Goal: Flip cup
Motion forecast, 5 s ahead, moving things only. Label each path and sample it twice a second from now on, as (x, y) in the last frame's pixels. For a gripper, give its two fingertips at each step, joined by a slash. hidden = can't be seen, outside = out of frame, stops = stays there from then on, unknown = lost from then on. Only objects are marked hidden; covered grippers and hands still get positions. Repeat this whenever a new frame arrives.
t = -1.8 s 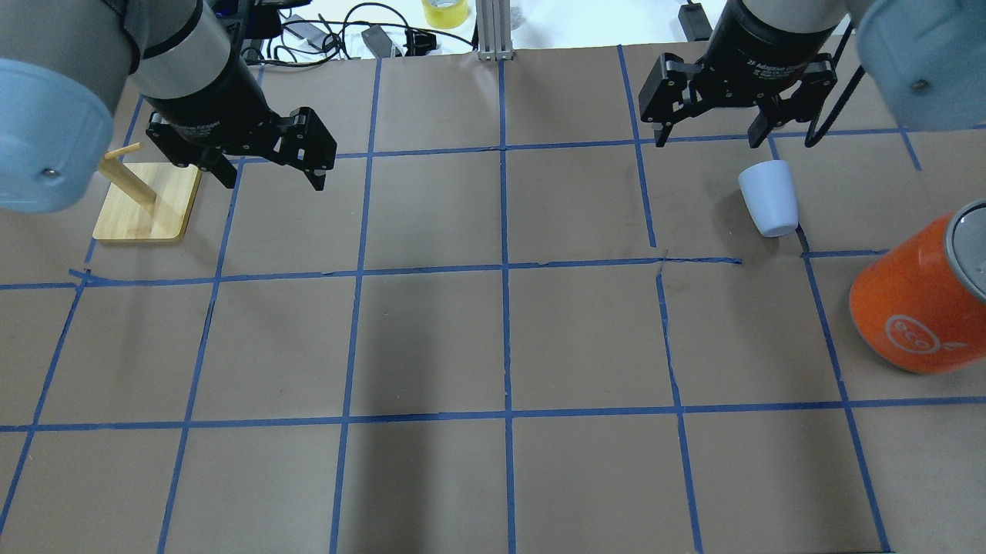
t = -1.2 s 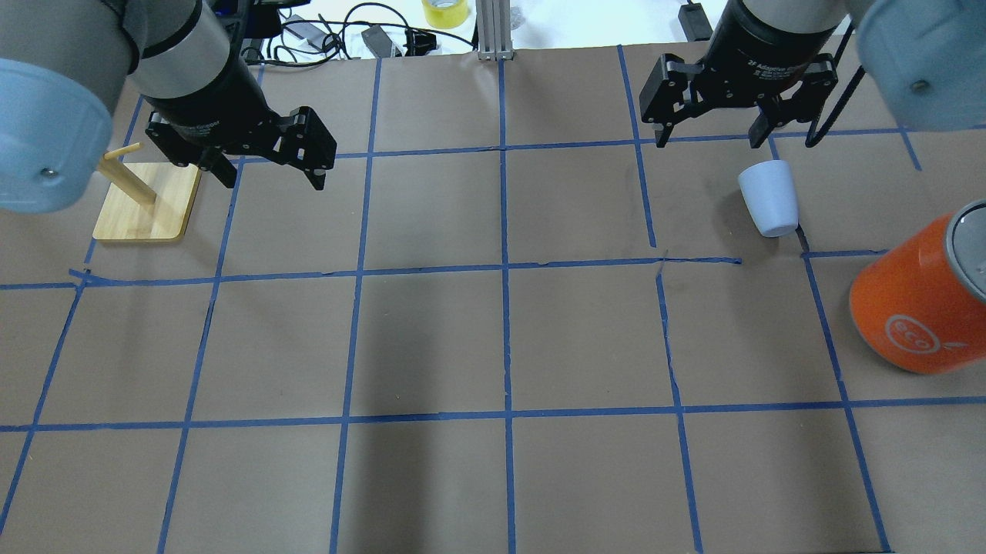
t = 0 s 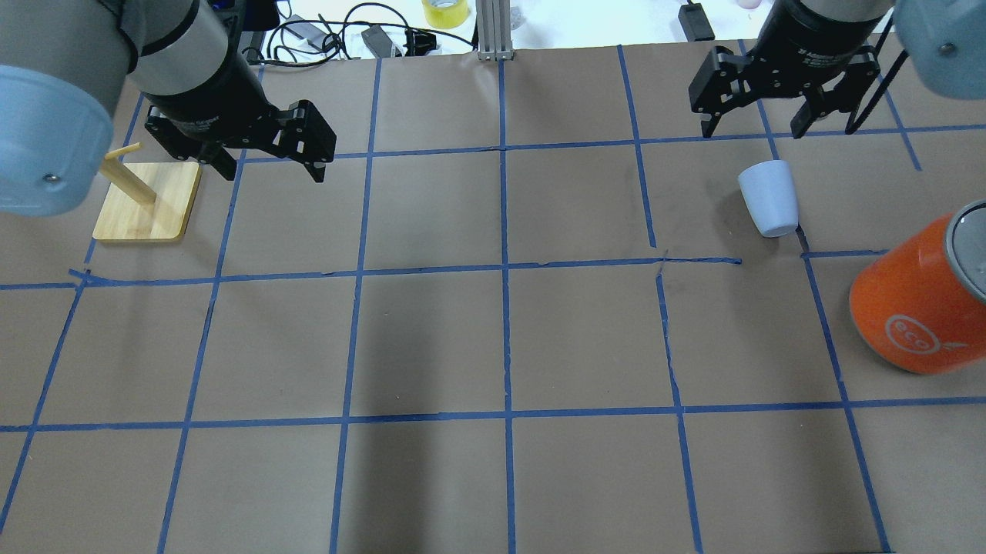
pale blue cup: (769, 198) (769, 198) (769, 198) (770, 199) (771, 200) (769, 196) (747, 180) (619, 182) (517, 205) (482, 225) (475, 239)
robot's left gripper: (238, 174)/(318, 174) (237, 173)/(318, 174) (236, 171)/(316, 172) (236, 169)/(317, 169) (236, 166)/(317, 166) (237, 163)/(318, 163) (235, 154)/(316, 154) (225, 149)/(308, 150) (217, 157)/(301, 156) (212, 165)/(295, 164) (212, 169)/(294, 167)
robot's right gripper: (708, 129)/(791, 130) (754, 136)/(824, 133) (760, 160)/(816, 156) (756, 184)/(806, 180) (749, 194)/(796, 191) (749, 192)/(792, 189) (702, 169)/(744, 158) (585, 181)/(621, 158) (499, 222)/(523, 186) (475, 244)/(480, 202) (476, 258)/(470, 217)

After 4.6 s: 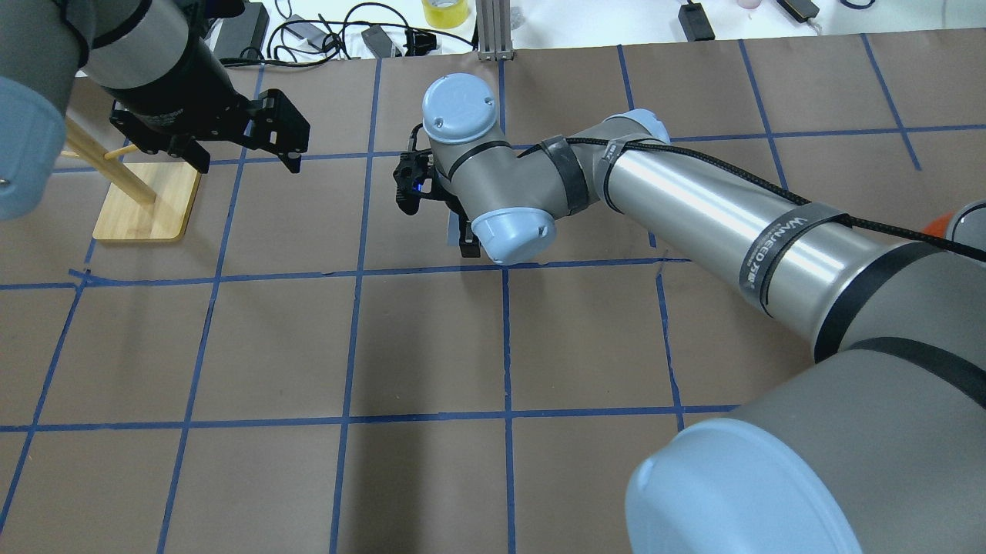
robot's left gripper: (212, 166)/(295, 165) (212, 169)/(294, 167) (219, 177)/(299, 175) (229, 187)/(308, 183) (242, 189)/(315, 177) (315, 213)/(371, 195) (378, 222)/(422, 201) (412, 234)/(447, 210) (430, 244)/(460, 219) (447, 239)/(471, 212) (461, 226)/(469, 216)
robot's right gripper: (476, 245)/(479, 203) (475, 259)/(469, 218) (472, 262)/(465, 218) (473, 242)/(468, 190) (542, 191)/(554, 131) (659, 185)/(703, 128) (681, 159)/(760, 130) (675, 126)/(763, 116) stops

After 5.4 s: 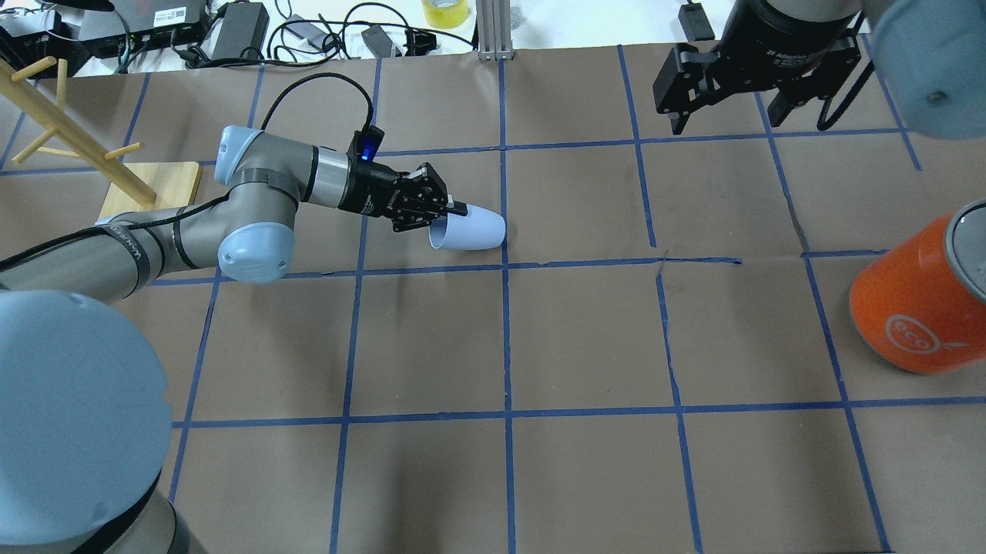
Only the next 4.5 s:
pale blue cup: (467, 228) (456, 190) (392, 178) (322, 170) (294, 161) (288, 165) (287, 170) stops
robot's left gripper: (466, 208)/(467, 206) (463, 168)/(465, 166) (405, 172)/(407, 171) (341, 164)/(344, 164) (310, 158)/(312, 159) (303, 166)/(305, 167) (295, 178)/(298, 179) (285, 174)/(302, 183) (263, 152)/(300, 165) (234, 150)/(295, 155)

